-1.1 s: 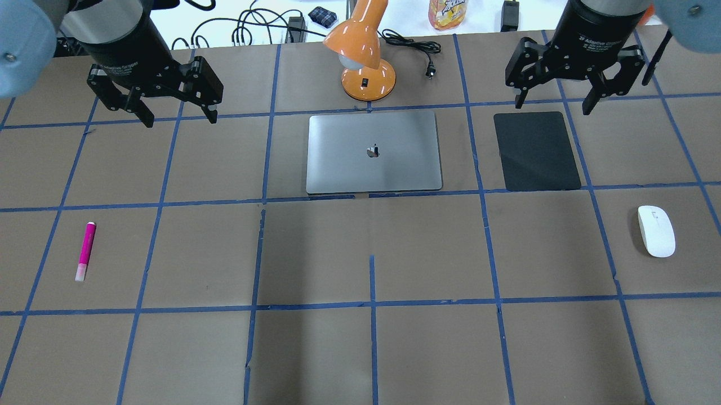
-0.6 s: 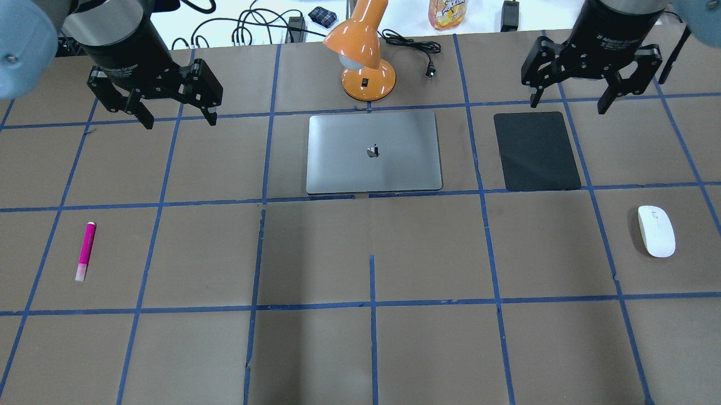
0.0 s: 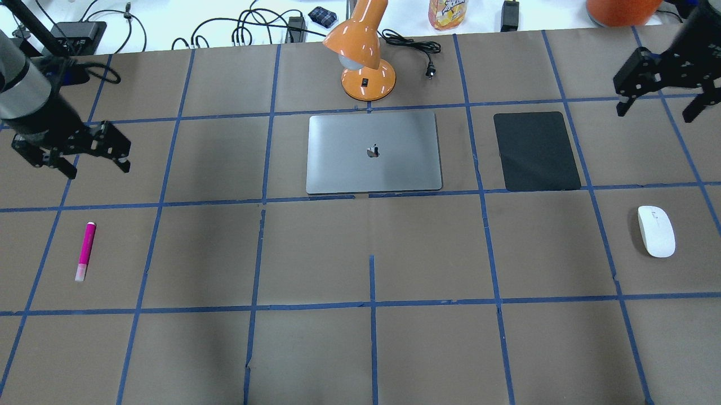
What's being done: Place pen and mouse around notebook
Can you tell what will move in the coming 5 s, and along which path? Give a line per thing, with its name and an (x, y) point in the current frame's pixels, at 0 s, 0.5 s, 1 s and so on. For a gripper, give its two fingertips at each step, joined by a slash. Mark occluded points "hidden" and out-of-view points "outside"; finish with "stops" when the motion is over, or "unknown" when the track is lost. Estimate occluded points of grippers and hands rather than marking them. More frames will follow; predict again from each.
pink pen: (86, 251) (86, 251) (86, 251) (85, 251) (81, 250) (99, 247) (139, 241) (222, 234) (297, 221) (350, 207) (372, 222)
white computer mouse: (656, 231) (656, 231) (656, 231) (656, 231) (659, 231) (642, 213) (605, 175) (559, 148) (537, 143) (531, 144) (531, 144)
robot's left gripper: (78, 174)/(128, 168) (50, 240)/(93, 236) (52, 255)/(94, 251) (63, 251)/(97, 246) (78, 250)/(90, 248) (72, 244)/(80, 243) (120, 238)/(128, 235) (224, 234)/(230, 229) (296, 225)/(298, 217) (348, 212)/(348, 205) (371, 225)/(371, 219)
robot's right gripper: (619, 113)/(680, 119) (652, 170)/(702, 175) (632, 207)/(674, 210) (632, 219)/(674, 222) (635, 230)/(672, 232) (641, 222)/(670, 223) (602, 171)/(630, 171) (538, 143)/(563, 144) (520, 143)/(545, 143) (519, 131)/(558, 131) (518, 116)/(569, 119)

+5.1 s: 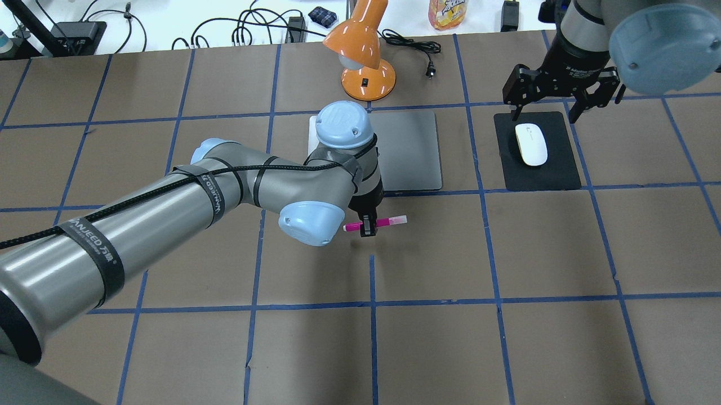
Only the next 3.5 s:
robot's left gripper: (372, 228)/(371, 221) (368, 239)/(367, 231) (356, 243)/(359, 215) (301, 199)/(320, 161) (225, 180)/(259, 145) (173, 166)/(223, 147) (158, 142)/(214, 139) (148, 126)/(206, 126)
robot's right gripper: (515, 117)/(568, 120) (498, 129)/(558, 132) (496, 128)/(556, 131) stops

